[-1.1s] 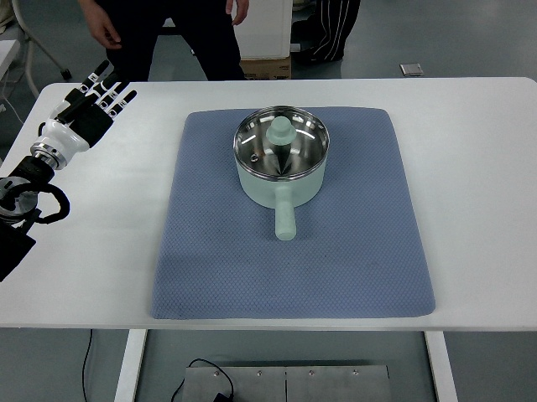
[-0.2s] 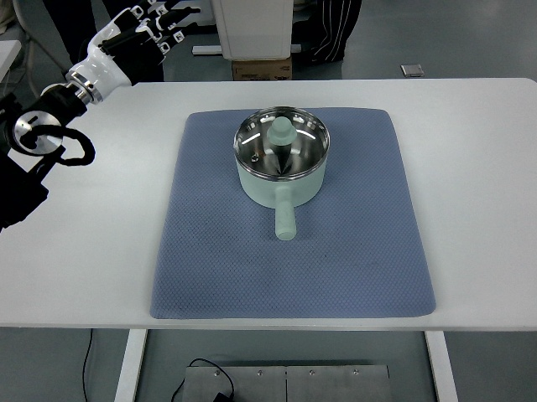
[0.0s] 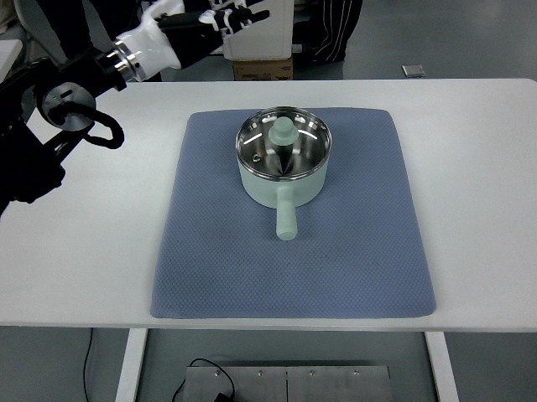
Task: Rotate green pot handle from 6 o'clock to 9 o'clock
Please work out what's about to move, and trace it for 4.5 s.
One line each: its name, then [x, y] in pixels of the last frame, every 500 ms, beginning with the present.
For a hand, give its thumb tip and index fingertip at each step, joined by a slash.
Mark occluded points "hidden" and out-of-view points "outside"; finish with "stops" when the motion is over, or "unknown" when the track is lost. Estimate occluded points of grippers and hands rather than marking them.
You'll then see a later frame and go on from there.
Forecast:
green pot with glass lid: [282, 162] [282, 162] [282, 162] [280, 162] [274, 161] [269, 159] stops
black and white robot hand: [249, 16]/[268, 13] [351, 170]/[373, 141] [316, 223]/[332, 190] [283, 255]/[293, 220] [249, 251]/[258, 215] [216, 237]/[223, 202] [187, 210]/[189, 175] [174, 169]/[172, 137] [179, 106]/[175, 79] [175, 80]/[169, 69]

